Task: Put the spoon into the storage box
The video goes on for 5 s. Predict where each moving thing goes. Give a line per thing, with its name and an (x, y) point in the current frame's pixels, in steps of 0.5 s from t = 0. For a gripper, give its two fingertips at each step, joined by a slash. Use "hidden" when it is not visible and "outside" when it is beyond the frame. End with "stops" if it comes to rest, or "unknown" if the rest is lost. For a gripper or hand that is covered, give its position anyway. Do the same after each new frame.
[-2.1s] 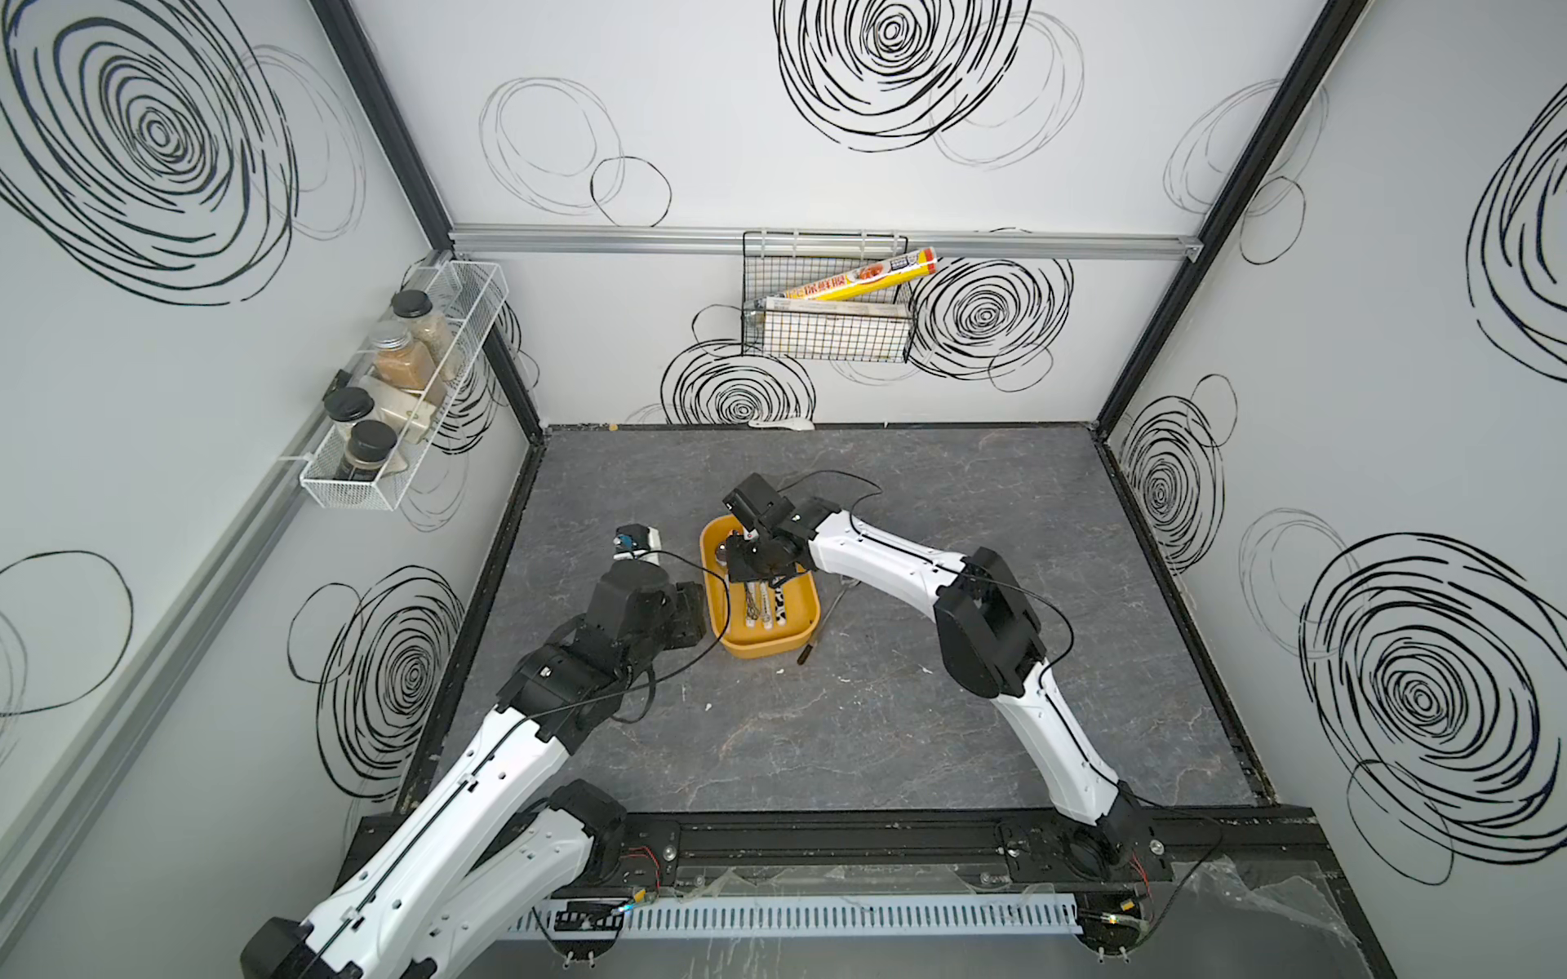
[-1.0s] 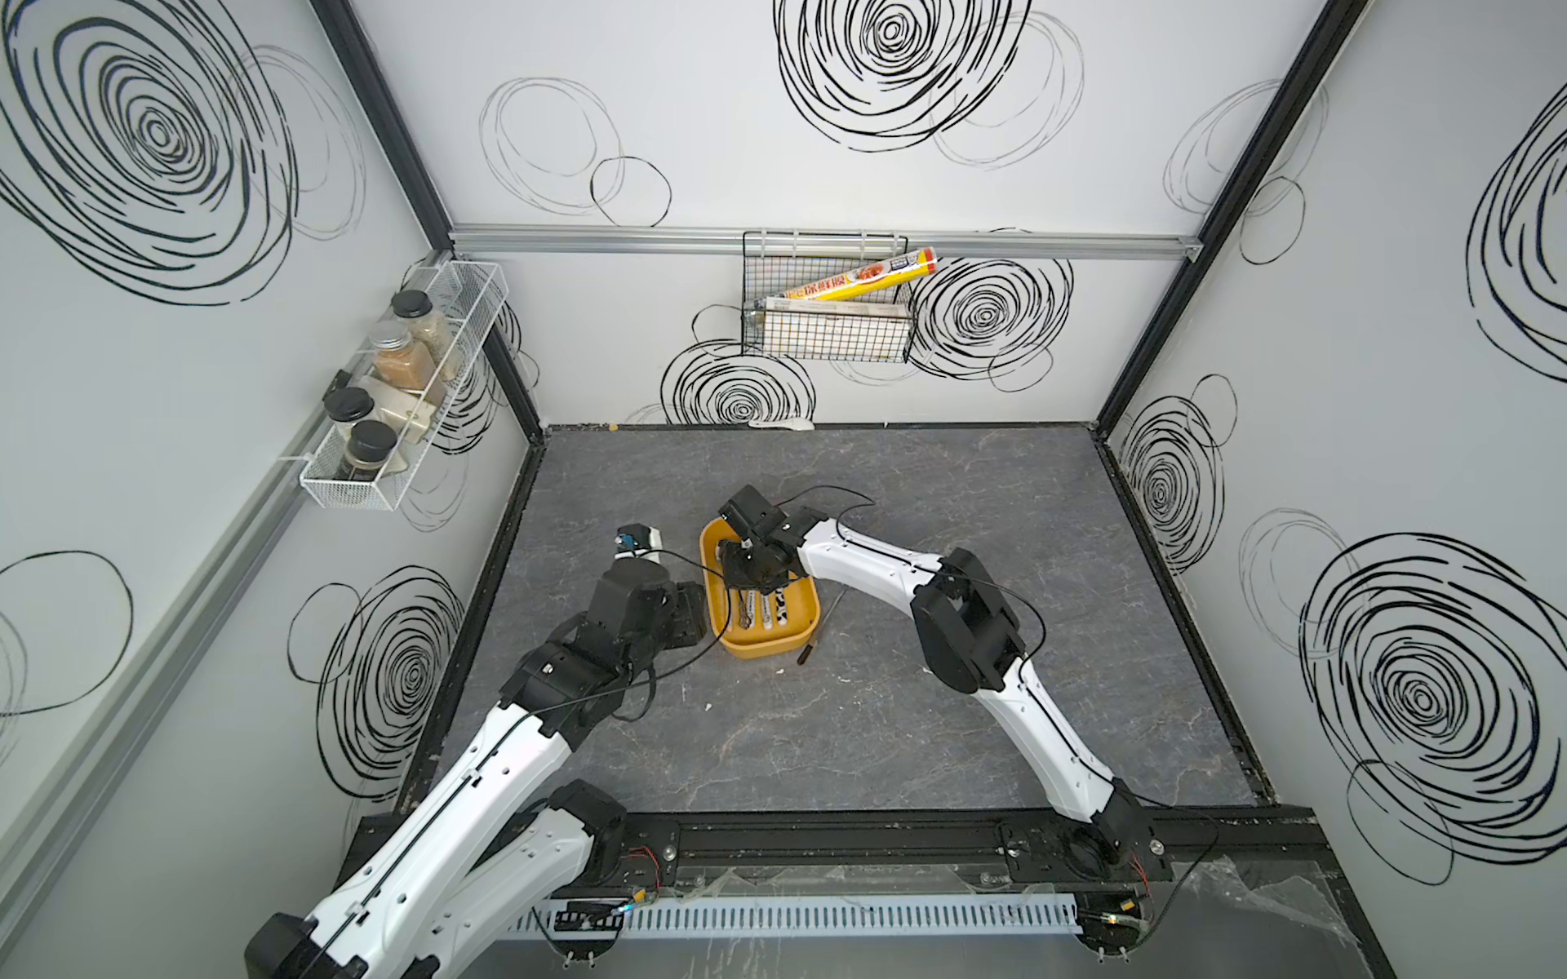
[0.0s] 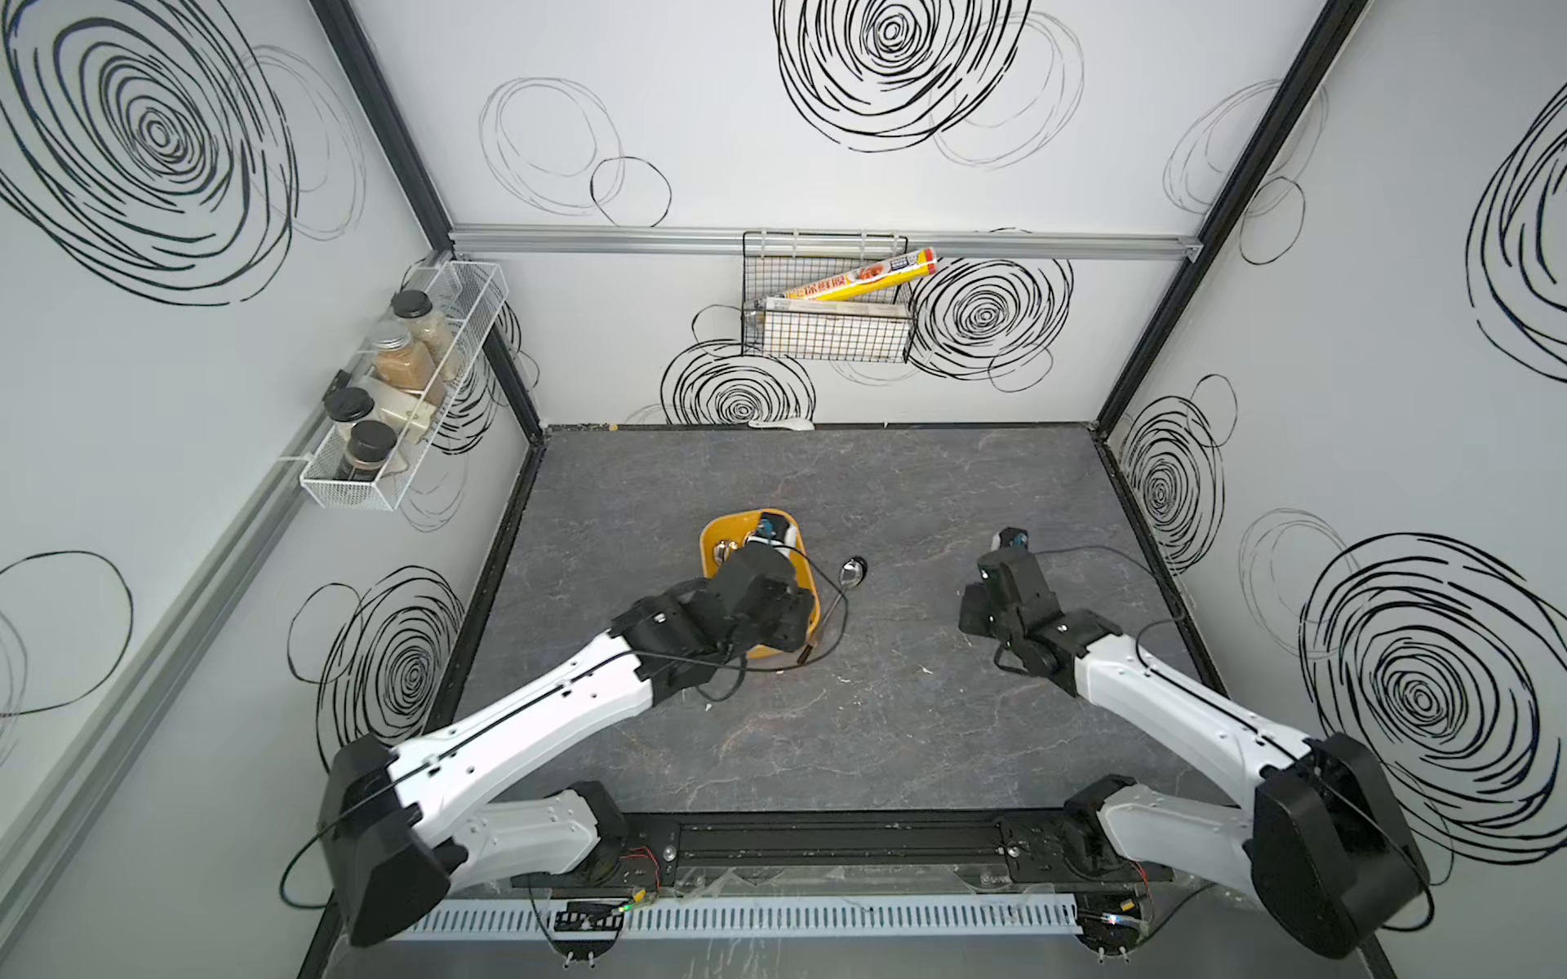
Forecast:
black spoon: (830, 609) (830, 609) (830, 609) (834, 611) (845, 614) (847, 614) (850, 615) (852, 616) stops
robot's left gripper: (773, 592)/(811, 601) (839, 592)/(870, 602) (830, 592)/(859, 599) (834, 600)/(857, 607) (849, 602)/(861, 606) (855, 600)/(858, 601) (850, 598)/(864, 603) (850, 601)/(864, 606) (855, 607)/(862, 610) (857, 605)/(862, 608) (864, 601)/(876, 605)
robot's right gripper: (969, 596)/(984, 599) (986, 630)/(1001, 633) stops

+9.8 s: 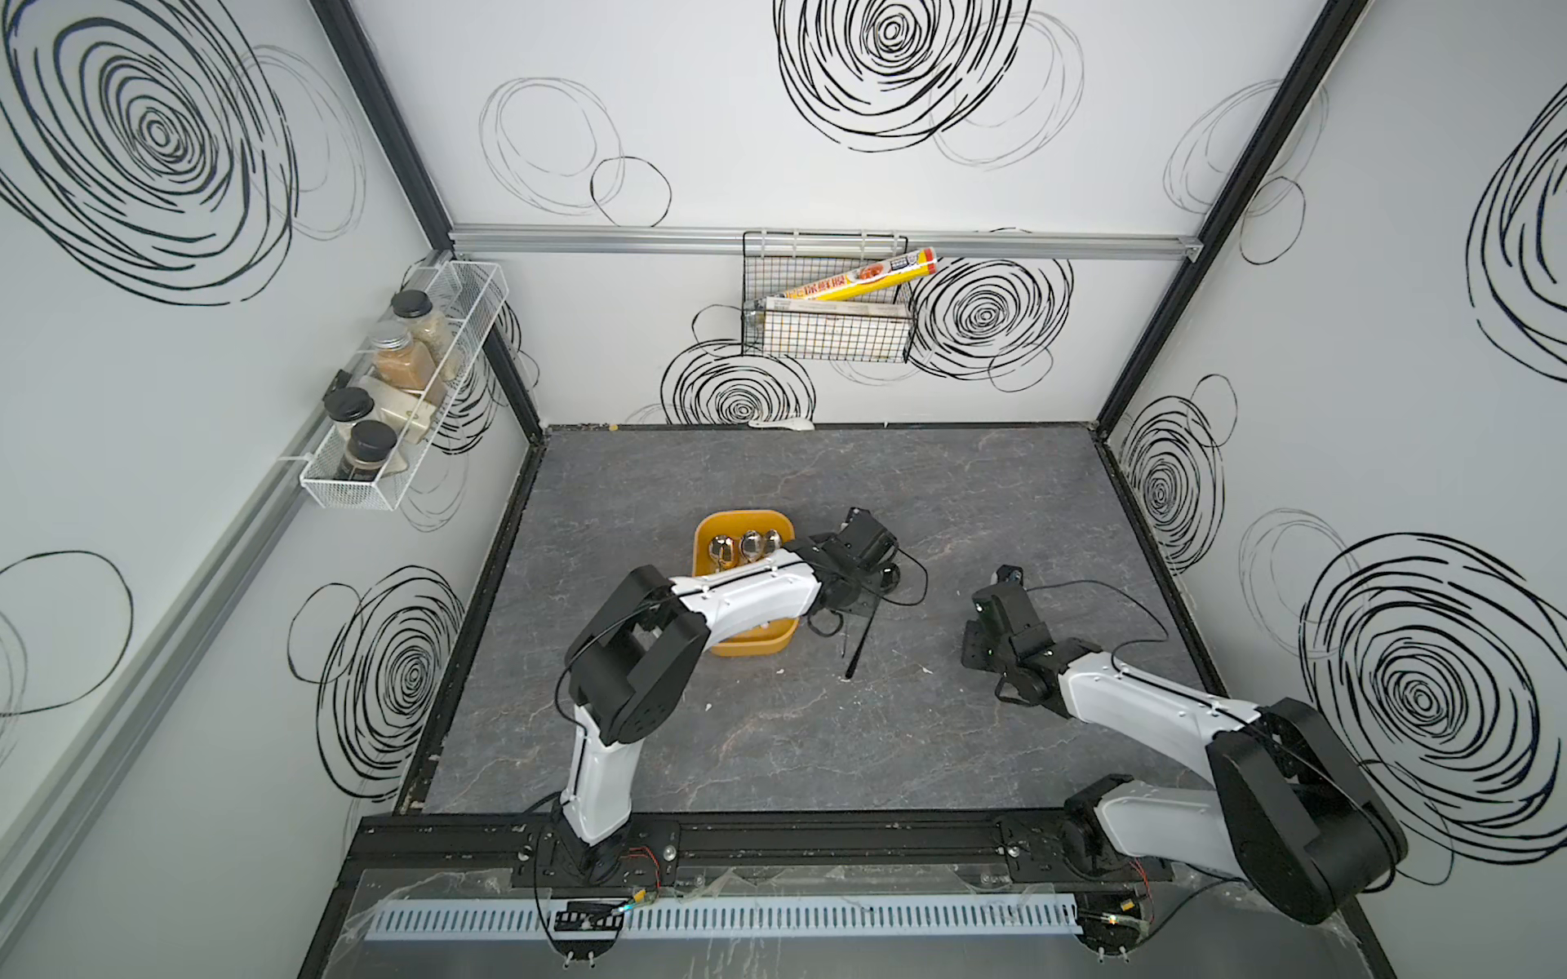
robot's left gripper: (852, 590)/(855, 591) (840, 566)/(843, 568) (760, 539)/(763, 540) (747, 554)/(749, 555) (741, 553)/(744, 554) (732, 558)/(735, 559) (730, 558)/(739, 563) (732, 546)/(752, 555) (692, 542)/(731, 543) (677, 591)/(716, 591) (677, 593)/(717, 593)
robot's right gripper: (975, 636)/(987, 638) (933, 556)/(947, 557) (939, 599)/(953, 600) (946, 634)/(960, 635) (945, 634)/(959, 635) (945, 636)/(959, 637) (945, 636)/(959, 637) (945, 636)/(959, 637) (925, 627)/(940, 629) (869, 605)/(885, 608) (860, 606)/(876, 609)

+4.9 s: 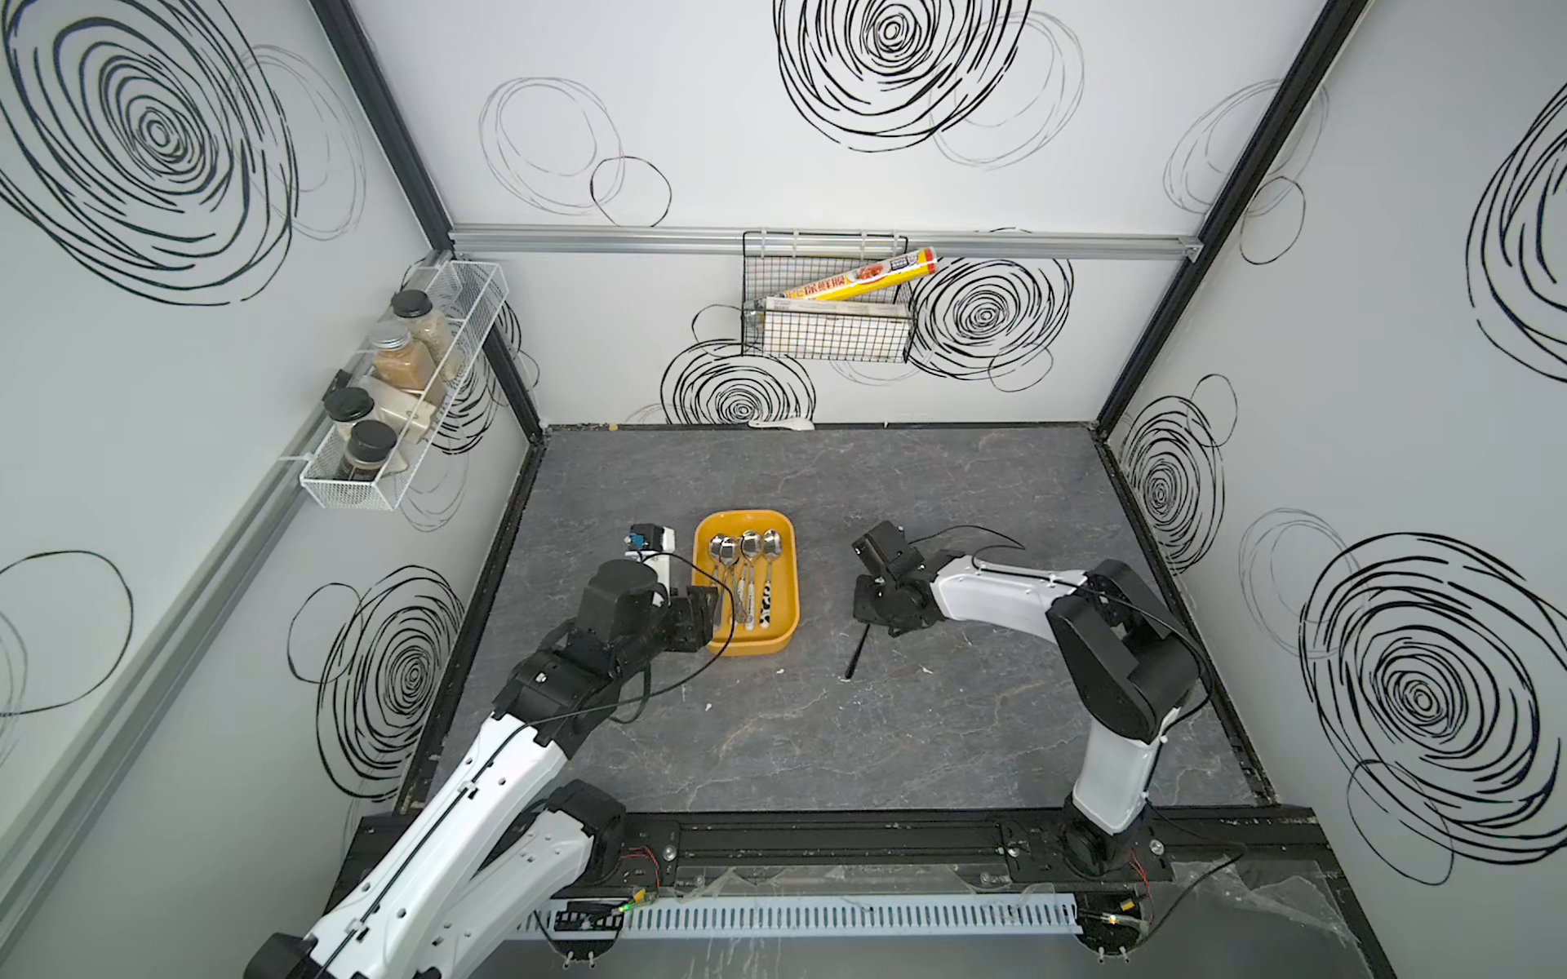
black spoon: (872, 617) (877, 617) (878, 617) (883, 622) (887, 629) (889, 628) (848, 576) (773, 557) (758, 564) (761, 576) (761, 579)
robot's right gripper: (862, 608)/(879, 611) (881, 600)/(896, 601) (879, 602)/(890, 603) (881, 610)/(888, 611) (883, 612)/(885, 612) (886, 614)/(888, 614) (855, 576)/(857, 577) (756, 526)/(758, 527) (758, 561)/(760, 561) stops

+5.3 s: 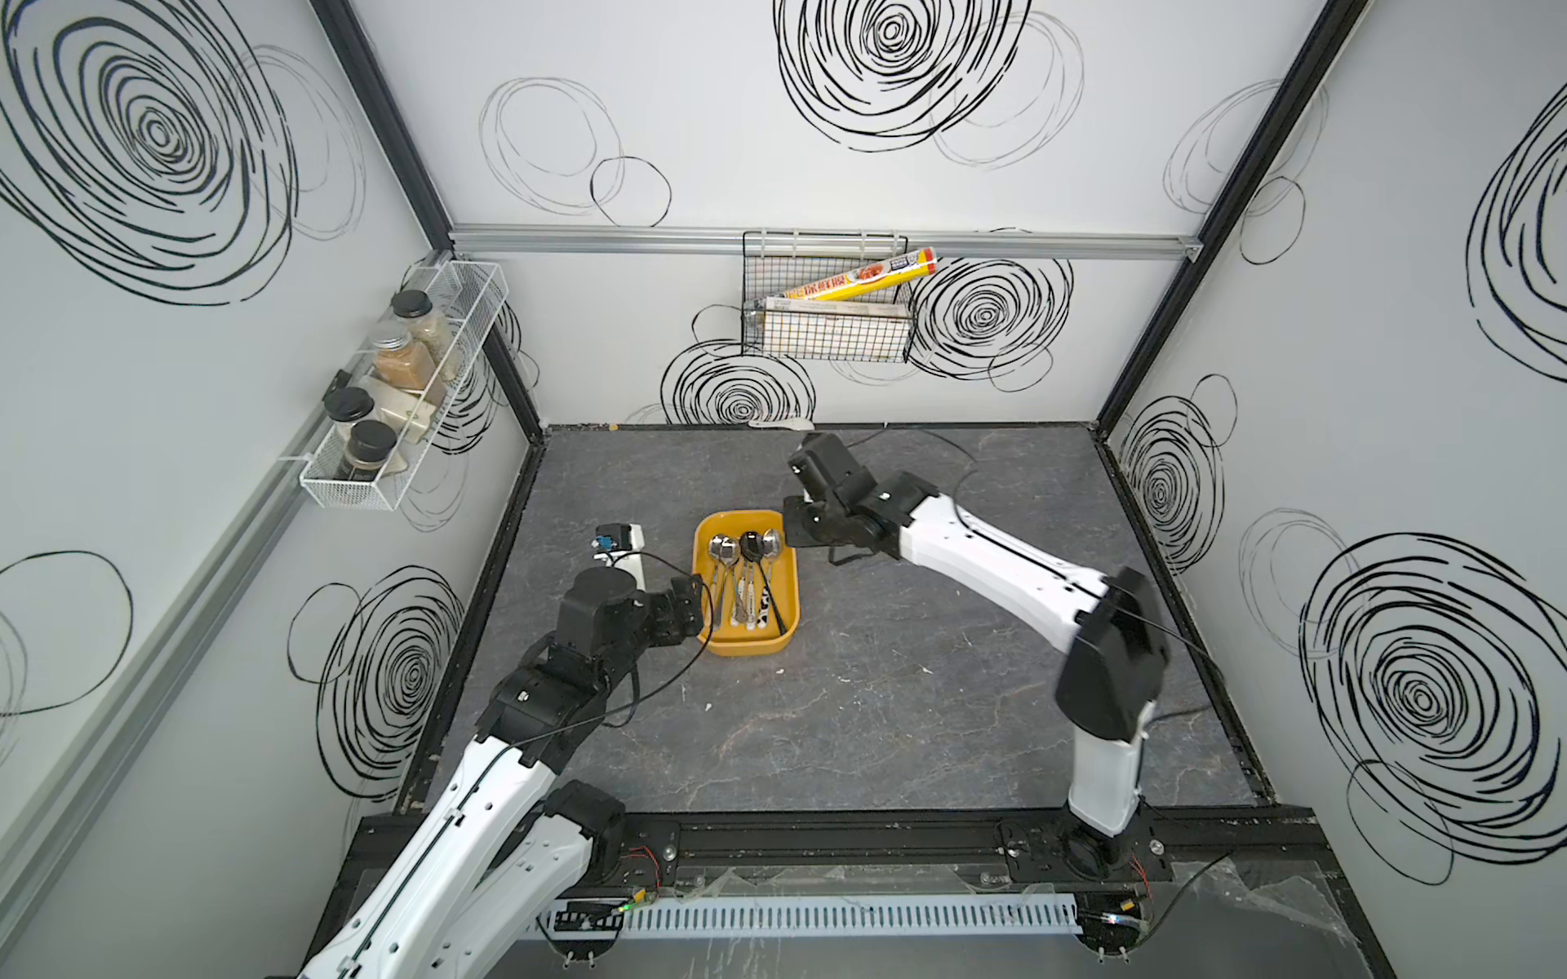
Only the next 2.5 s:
robot's left gripper: (643, 586)/(700, 579) (623, 575)/(686, 561) (587, 581)/(651, 567) (594, 560)/(655, 553) stops
robot's right gripper: (786, 524)/(803, 523) (971, 584)/(1031, 585) (1038, 576)/(1100, 594) (1043, 558)/(1107, 574) (1028, 551)/(1092, 562) (1026, 551)/(1090, 561)

